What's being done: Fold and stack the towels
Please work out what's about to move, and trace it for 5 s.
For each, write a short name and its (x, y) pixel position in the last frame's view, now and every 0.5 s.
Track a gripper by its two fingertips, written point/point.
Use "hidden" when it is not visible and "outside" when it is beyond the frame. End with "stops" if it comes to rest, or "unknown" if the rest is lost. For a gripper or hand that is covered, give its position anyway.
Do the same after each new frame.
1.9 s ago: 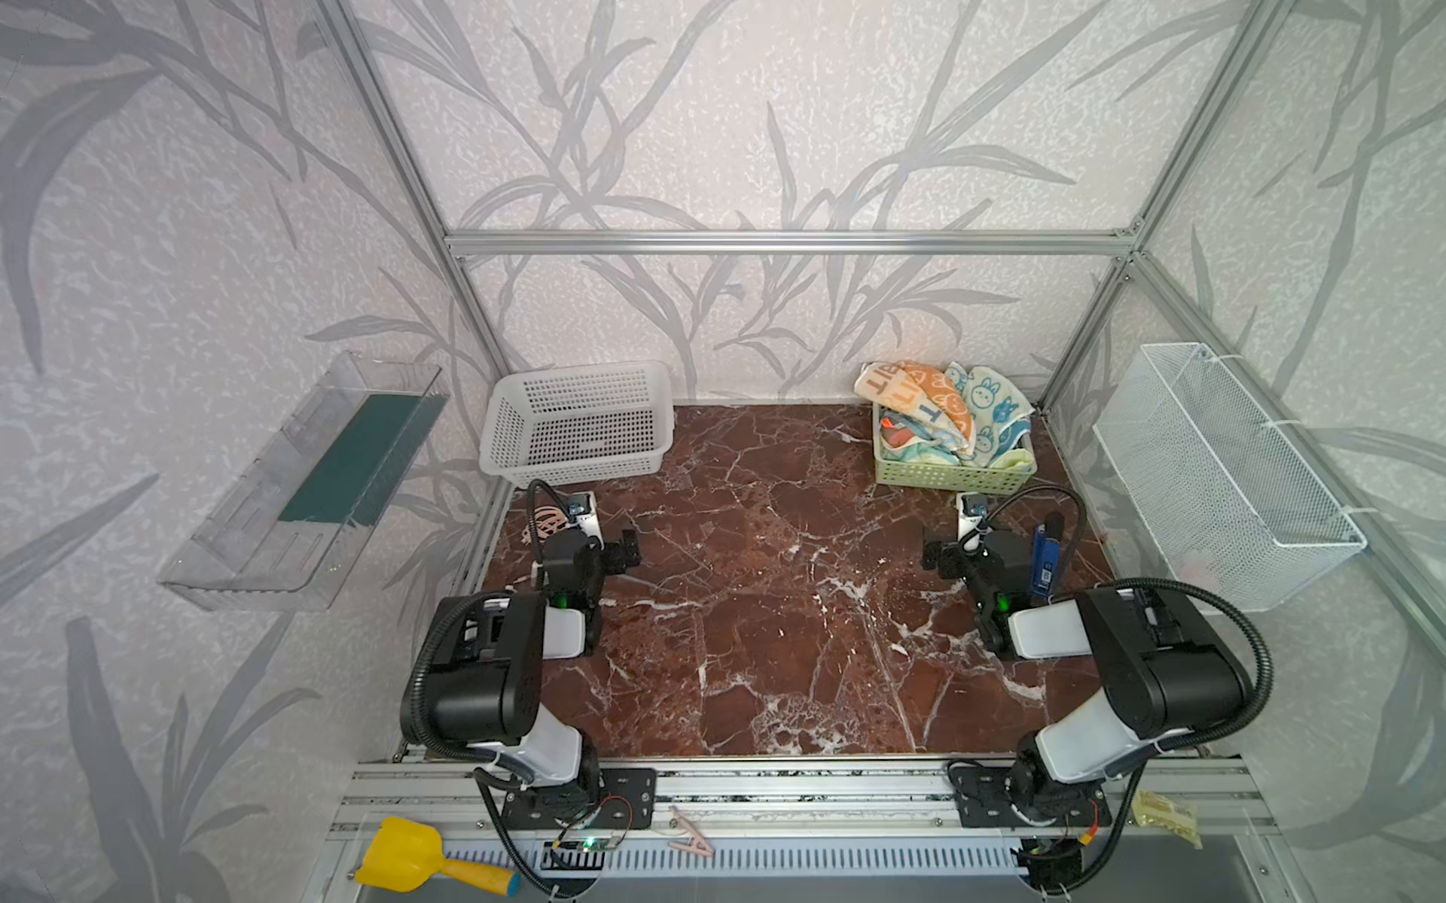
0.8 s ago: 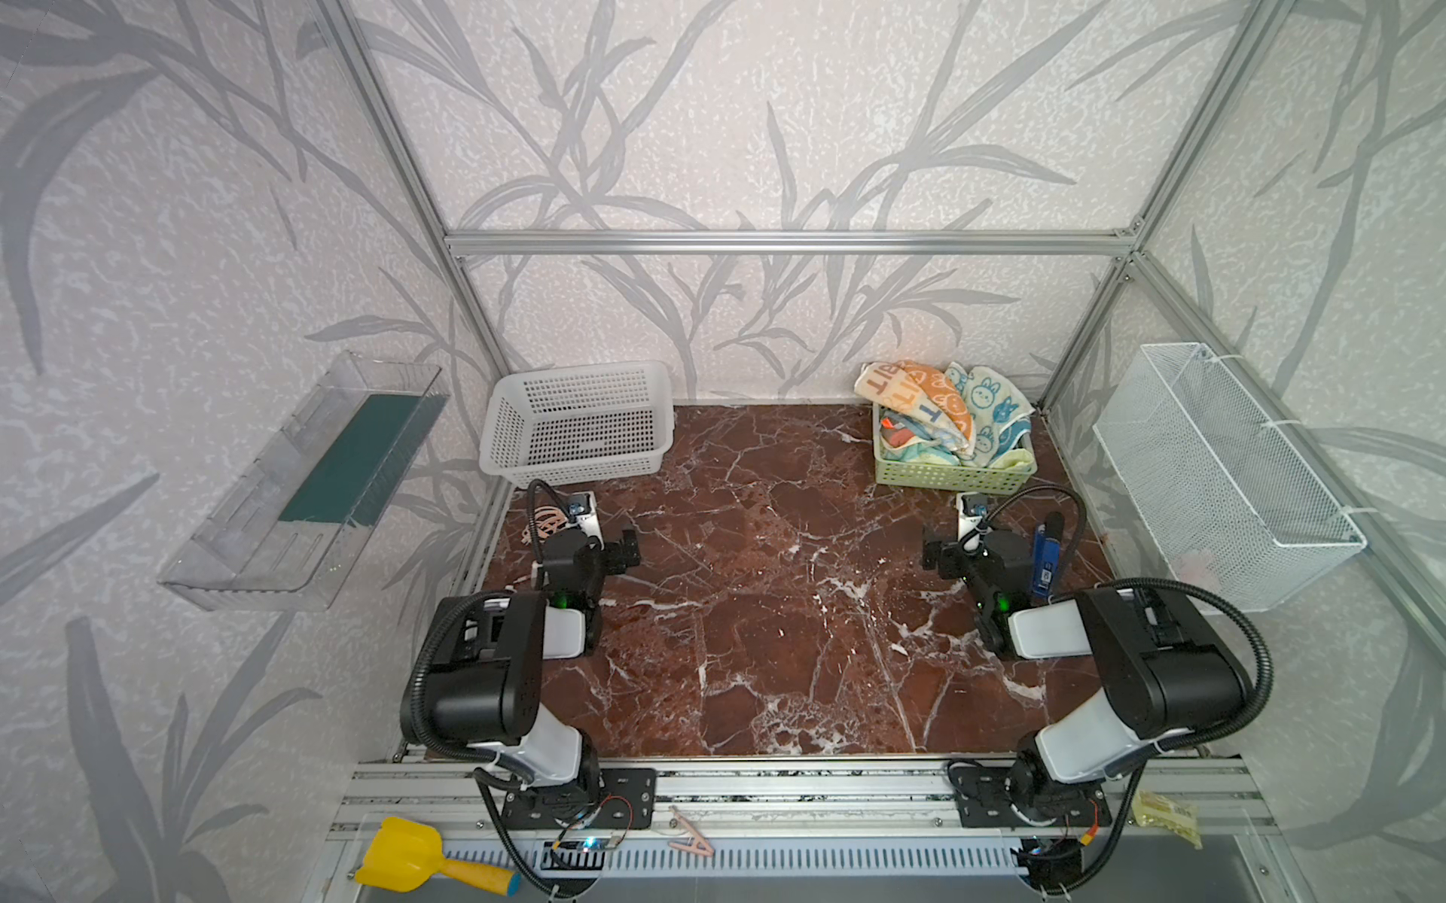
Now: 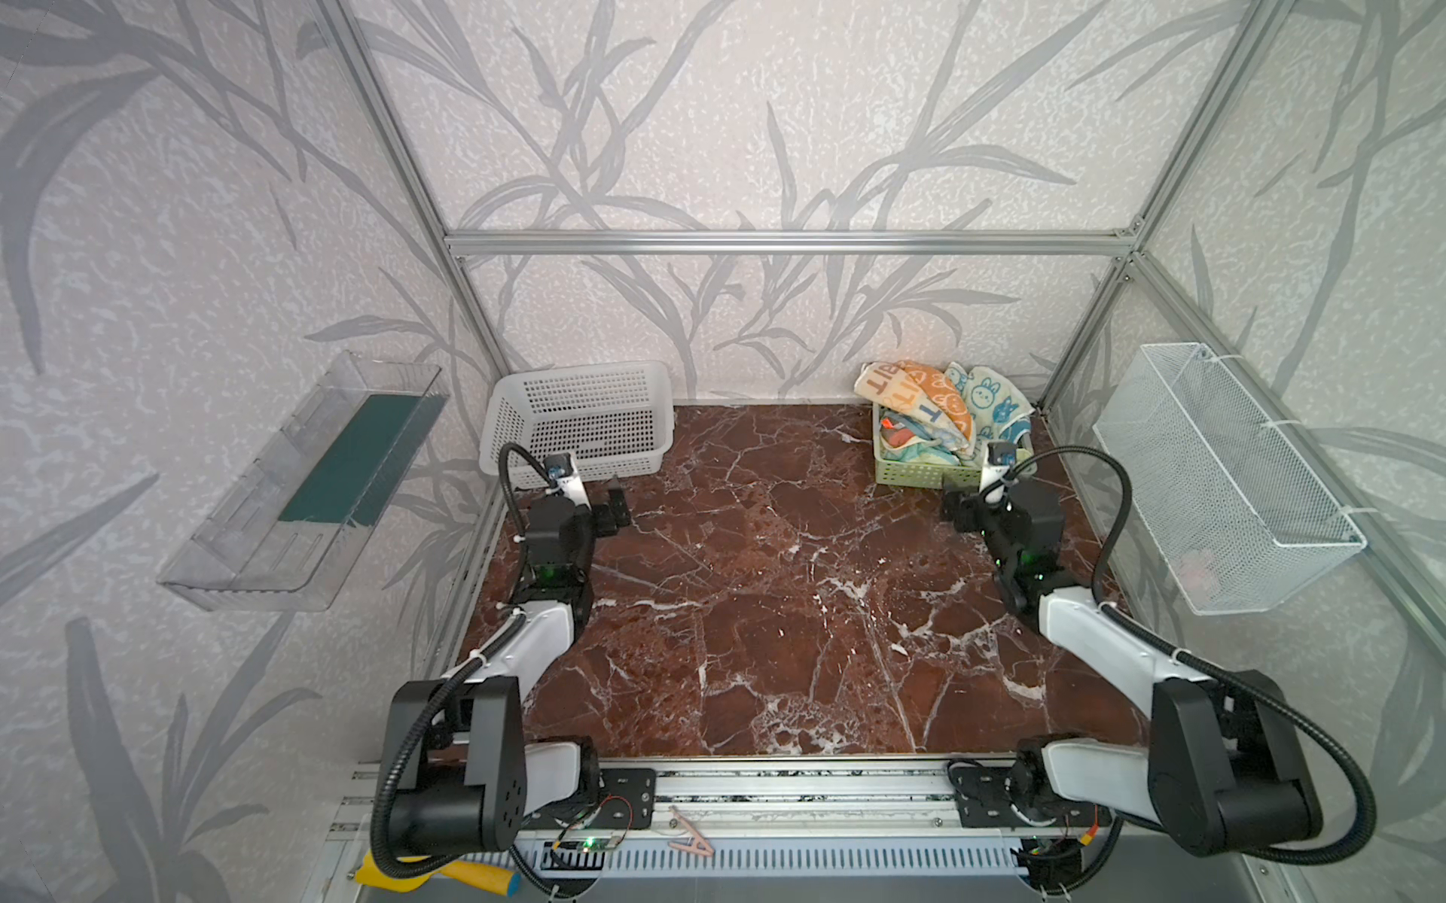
rabbit lettered towel: (908, 397) (908, 397) (908, 397) (909, 396) (883, 426) (780, 558) (761, 596) (770, 598) stops
robot's left gripper: (564, 486)/(617, 479) (716, 428)/(748, 427) (778, 442)/(807, 443) (772, 454)/(799, 454) (753, 450)/(783, 450) (674, 463)/(706, 458) (649, 586)/(678, 577) (671, 611)/(692, 606) (677, 610)/(696, 604) (687, 594)/(703, 589) (697, 589)/(697, 589)
robot's right gripper: (946, 477)/(999, 474) (919, 389)/(962, 388) (904, 415)/(936, 412) (934, 373)/(936, 372) (904, 354)/(906, 353) (811, 516)/(841, 493) (818, 550)/(849, 532) (793, 510)/(816, 503) (784, 522)/(804, 516) (781, 525)/(793, 522) (802, 513)/(802, 513)

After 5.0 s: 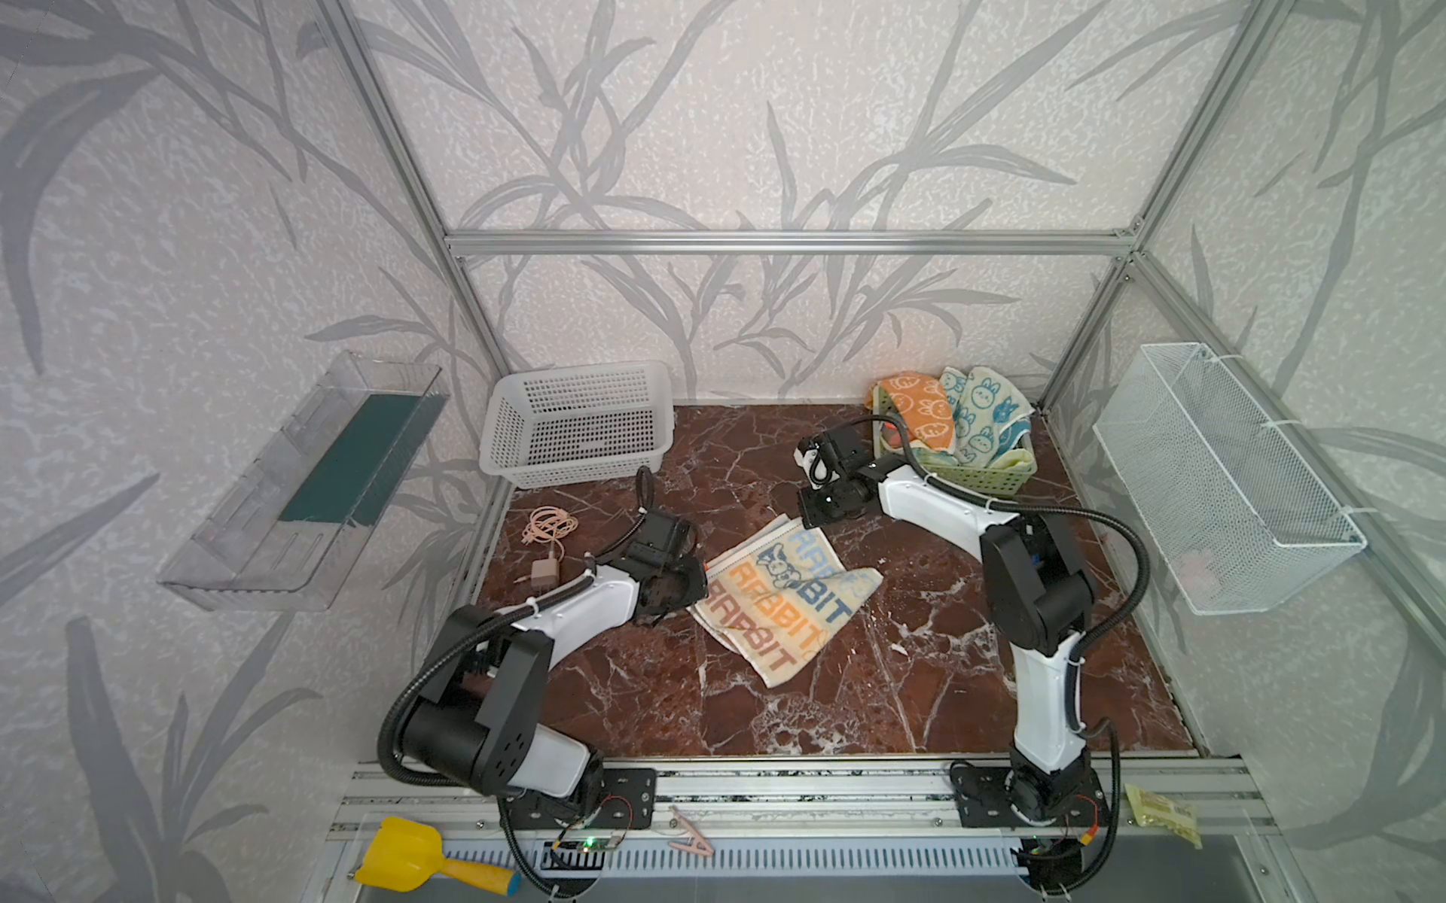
rabbit lettered towel: (780, 598) (775, 551) (773, 497) (774, 517) (776, 538) (777, 549) (784, 542) (785, 552) (785, 571) (786, 581) (786, 585)
robot's left gripper: (697, 589)/(697, 589) (709, 514)/(709, 514) (686, 449)/(686, 449) (706, 409)/(706, 409) (719, 422)/(719, 422) (725, 419)/(725, 419) (710, 431)/(710, 431) (710, 447)/(710, 447) (709, 482)/(709, 482) (714, 492)/(714, 492) (710, 544)/(710, 544)
robot's right gripper: (802, 513)/(802, 513) (840, 451)/(840, 450) (902, 425)/(903, 424) (919, 403)/(920, 402) (848, 427)/(848, 427) (816, 436)/(816, 436) (827, 412)/(827, 411) (827, 445)/(828, 444) (839, 465)/(840, 465) (846, 486)/(846, 486) (849, 532)/(850, 532)

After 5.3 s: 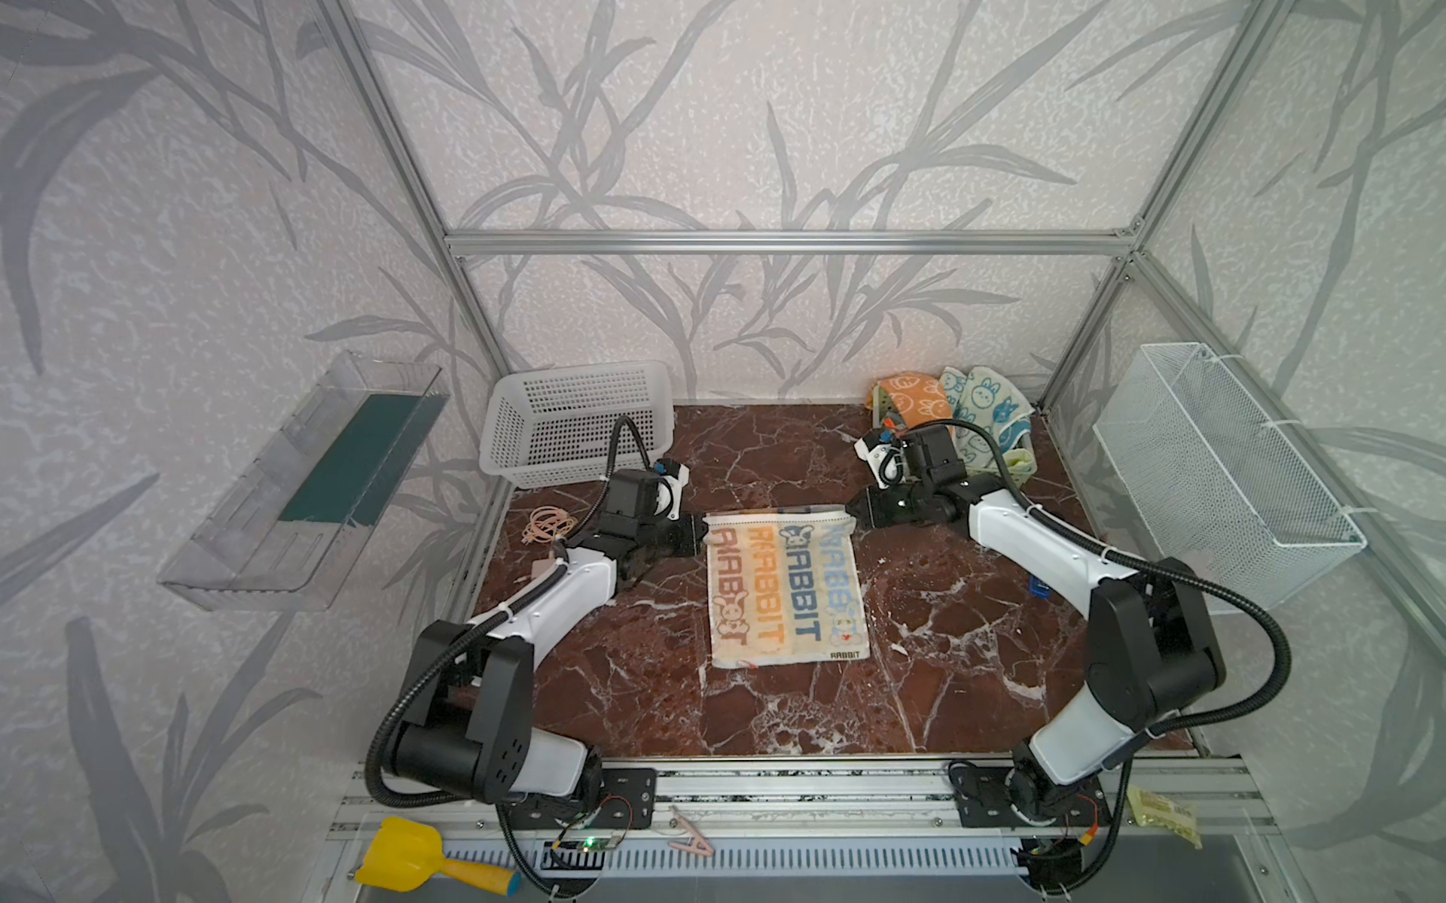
rabbit lettered towel: (786, 585) (784, 589) (785, 593) (786, 598) (785, 605) (785, 613) (787, 621) stops
robot's left gripper: (707, 528)/(707, 528) (705, 587)/(705, 587) (711, 573)/(711, 573) (710, 624)/(710, 624) (709, 617)/(709, 617) (711, 655)/(711, 655) (713, 616)/(713, 616) (709, 658)/(709, 658) (675, 646)/(691, 645) (690, 615)/(715, 610) (692, 574)/(710, 564)
robot's right gripper: (845, 509)/(846, 509) (846, 571)/(846, 571) (848, 536)/(849, 536) (863, 595)/(864, 595) (864, 595)/(864, 595) (867, 632)/(867, 632) (871, 586)/(871, 585) (877, 649)/(877, 649) (868, 655)/(886, 652) (859, 625)/(879, 623) (841, 564)/(860, 565)

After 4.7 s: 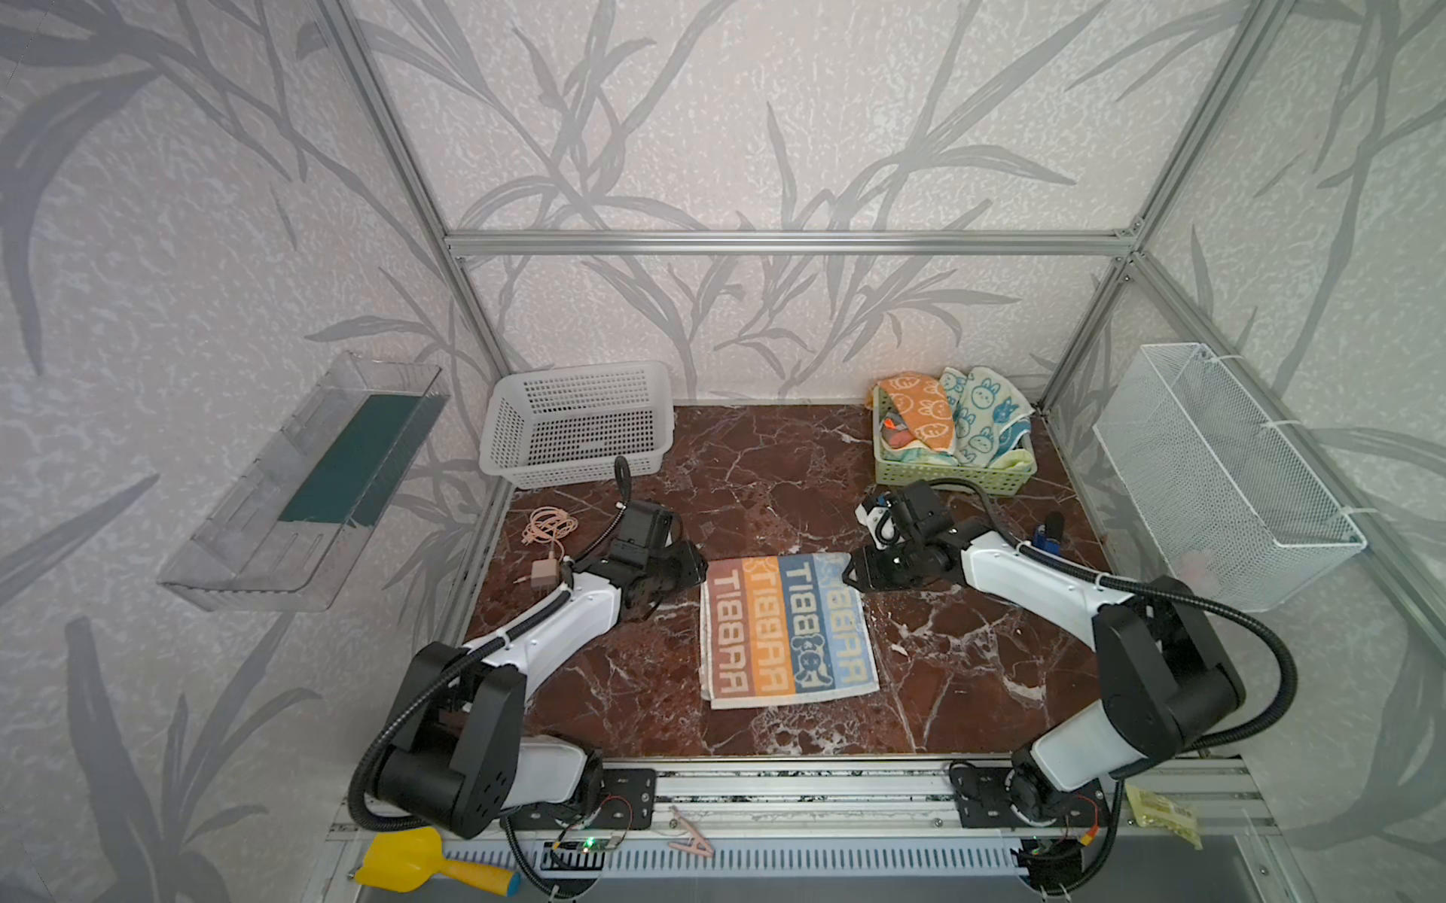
rabbit lettered towel: (786, 628) (786, 628) (786, 625) (782, 616) (777, 606) (775, 583) (773, 561) (790, 515) (674, 574) (666, 582) (664, 582)
robot's left gripper: (687, 573)/(708, 565) (703, 577)/(719, 567) (717, 563)/(717, 562) (711, 551)/(711, 551) (704, 538)/(704, 538) (707, 511)/(707, 511) (705, 500)/(705, 500) (701, 478)/(701, 478) (703, 507)/(703, 507) (700, 518)/(700, 518) (701, 518)/(701, 518)
robot's right gripper: (844, 578)/(863, 578) (840, 560)/(858, 561) (831, 549)/(844, 550) (837, 544)/(837, 544) (838, 528)/(839, 528) (839, 502)/(839, 502) (845, 499)/(846, 499) (878, 470)/(879, 470) (898, 496)/(899, 496) (781, 557)/(794, 551) (709, 604)/(722, 592)

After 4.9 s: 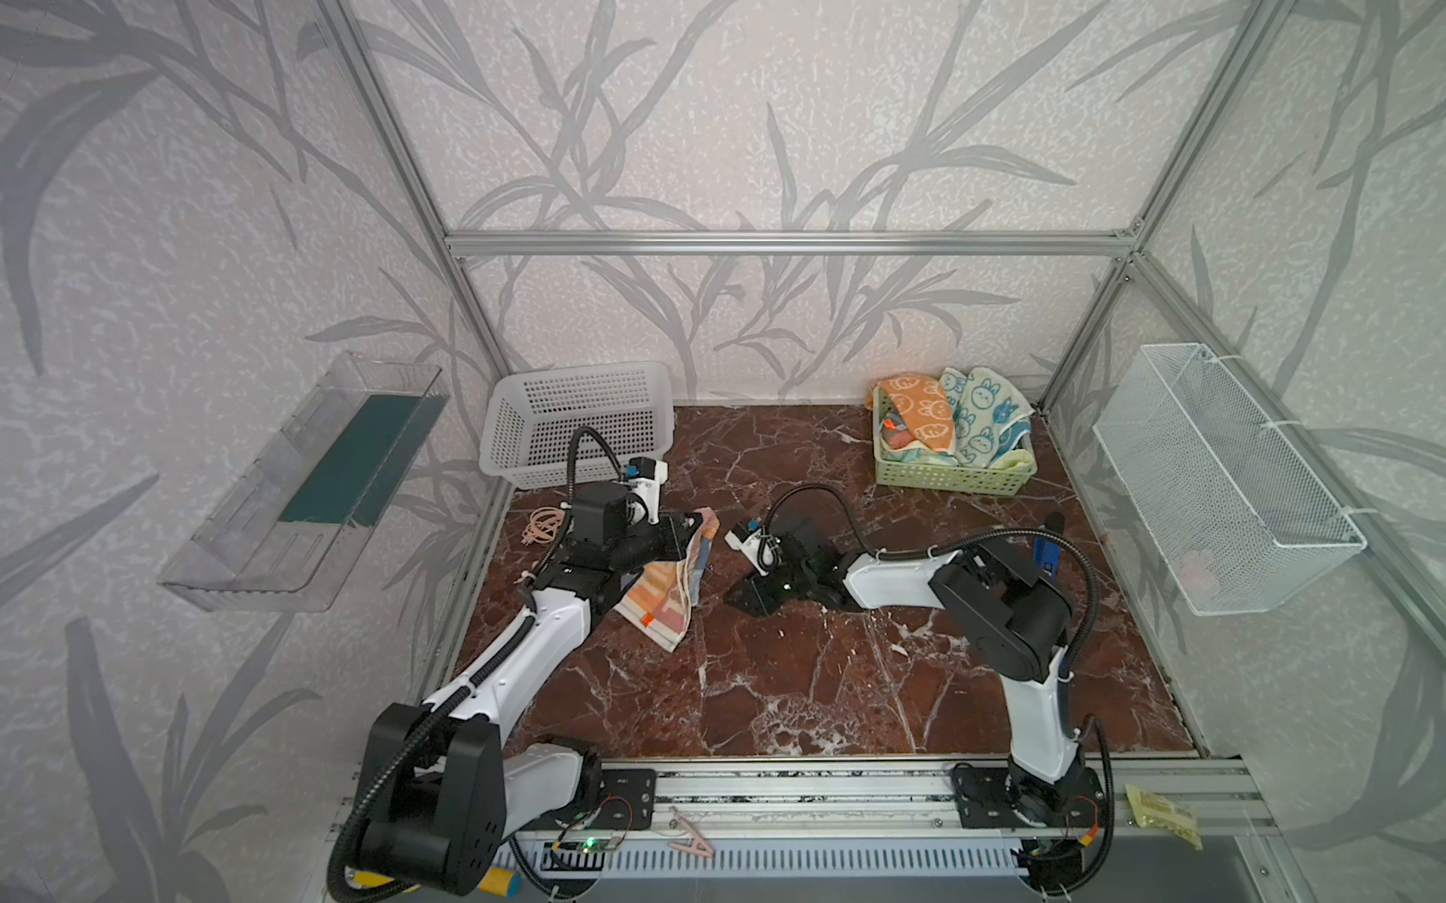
rabbit lettered towel: (664, 582) (662, 582) (693, 572) (769, 560) (790, 594) (780, 576) (779, 581) (780, 592) stops
robot's left gripper: (700, 517)/(700, 517) (699, 516)/(699, 516) (695, 518)/(695, 518) (698, 520)/(698, 520) (721, 550)/(721, 550) (715, 509)/(715, 509) (713, 551)/(713, 551) (711, 567)/(711, 567) (712, 583)/(712, 583) (684, 579)/(700, 576) (694, 584)/(718, 571)
robot's right gripper: (724, 598)/(737, 587) (686, 596)/(700, 584) (727, 586)/(728, 586) (844, 525)/(845, 524) (859, 547)/(860, 547) (827, 524)/(828, 524) (842, 553)/(842, 552) (842, 581)/(842, 581) (844, 598)/(848, 595) (847, 590)/(864, 576) (791, 610)/(808, 598)

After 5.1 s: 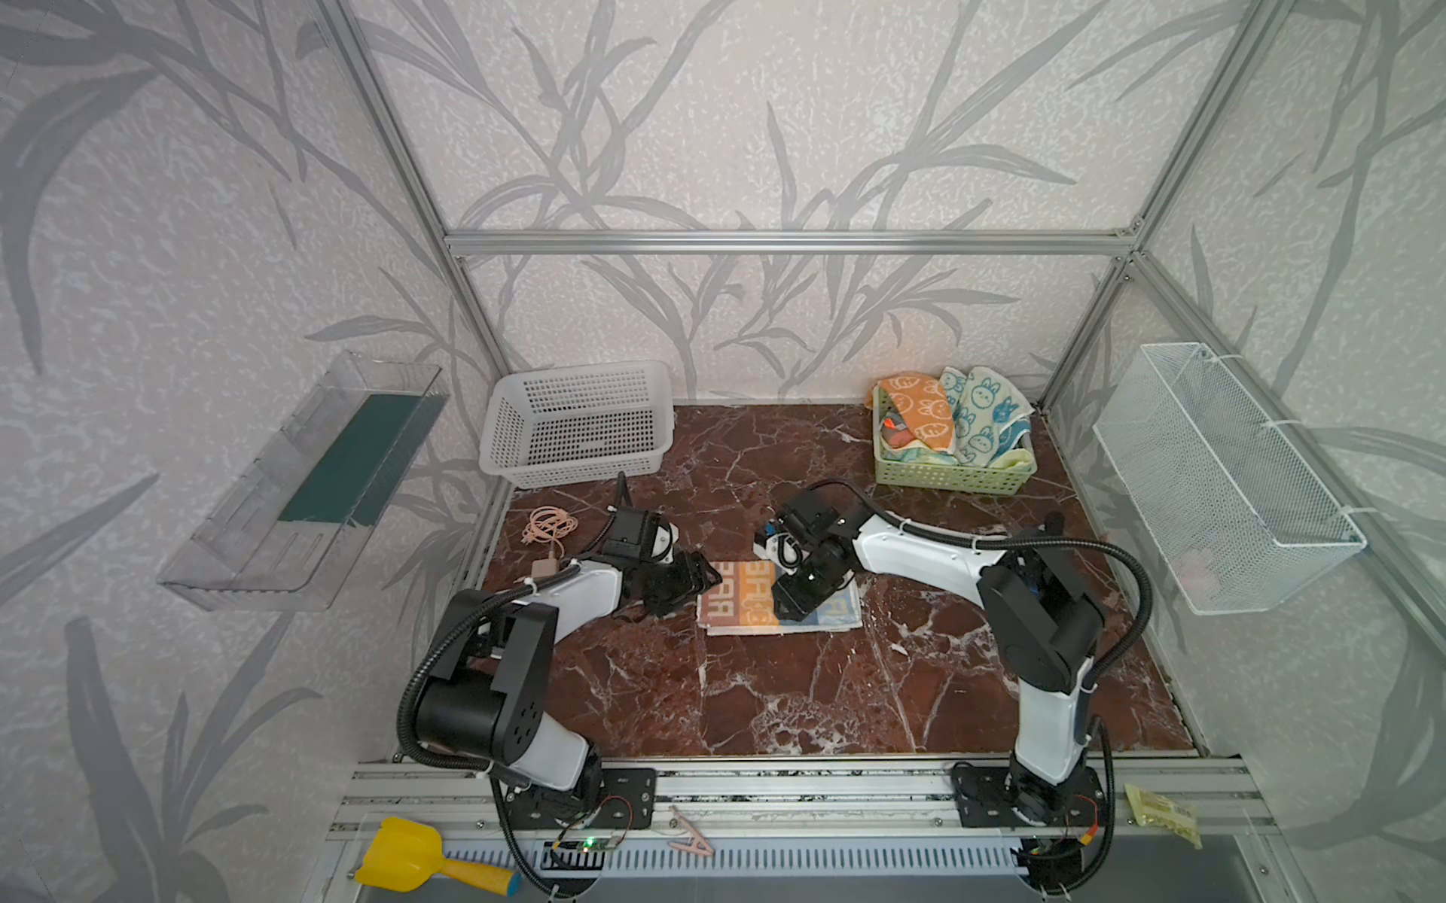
rabbit lettered towel: (780, 596) (780, 598) (736, 523) (688, 443) (640, 396) (610, 411) (594, 429) stops
robot's left gripper: (694, 596)/(721, 580) (720, 605)/(738, 593) (719, 561)/(720, 561) (659, 398)/(659, 398) (593, 375)/(594, 375) (583, 407)/(584, 408) (537, 405)/(565, 412) (524, 370)/(553, 375) (720, 370)/(743, 374) (809, 475)/(829, 481) (794, 450)/(815, 456)
robot's right gripper: (778, 615)/(794, 602) (770, 621)/(786, 607) (788, 602)/(804, 585) (812, 579)/(830, 566) (804, 534)/(823, 524) (805, 542)/(823, 532) (808, 535)/(827, 525) (828, 511)/(849, 502) (912, 421)/(941, 419) (930, 433)/(932, 432) (937, 387)/(938, 387)

